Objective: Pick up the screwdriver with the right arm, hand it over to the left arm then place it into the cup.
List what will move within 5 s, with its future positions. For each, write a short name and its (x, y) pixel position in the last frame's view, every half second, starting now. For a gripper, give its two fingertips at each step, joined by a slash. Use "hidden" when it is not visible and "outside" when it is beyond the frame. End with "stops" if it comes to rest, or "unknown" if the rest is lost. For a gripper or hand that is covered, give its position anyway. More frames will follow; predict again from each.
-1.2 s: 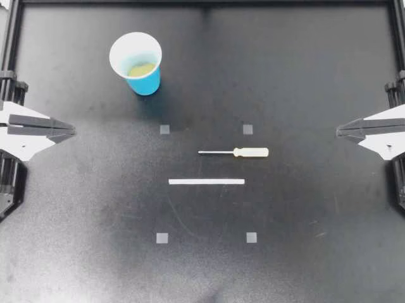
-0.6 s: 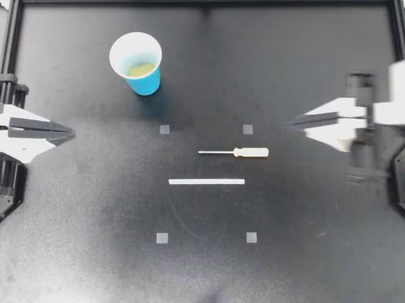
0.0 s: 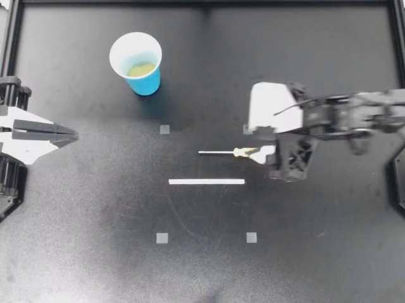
yellow-handled screwdriver: (240, 152) (240, 152) (240, 152) (240, 152) (225, 152) (199, 151) (181, 149) (175, 149) (169, 148) (167, 149) (149, 113)
left gripper: (78, 133)/(78, 138) (78, 133)/(78, 138) (78, 134)/(78, 138) (80, 135)/(80, 139) (93, 132)/(93, 146) (117, 123)/(116, 149) (140, 118)/(137, 148) (153, 125)/(151, 144) (167, 131)/(166, 140) (168, 134)/(168, 140) (148, 98)/(148, 103)
right gripper: (246, 150)/(246, 153) (245, 148)/(245, 155) (244, 145)/(244, 157) (244, 146)/(244, 157) (228, 147)/(228, 157) (199, 145)/(200, 157) (179, 142)/(180, 156) (174, 141)/(175, 155) (169, 140)/(170, 155) (168, 134)/(168, 157) (186, 120)/(185, 153)

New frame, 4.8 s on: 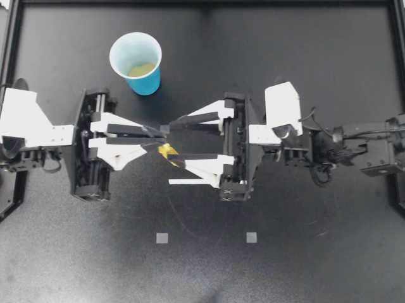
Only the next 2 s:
yellow-handled screwdriver: (165, 149) (125, 60) (128, 64) (131, 68) (133, 71)
left gripper: (166, 135)/(166, 141) (120, 43)/(121, 46) (122, 33)/(129, 42) (124, 24)/(138, 38) (125, 18)/(143, 36)
right gripper: (168, 126)/(167, 158) (213, 110)/(213, 145) stops

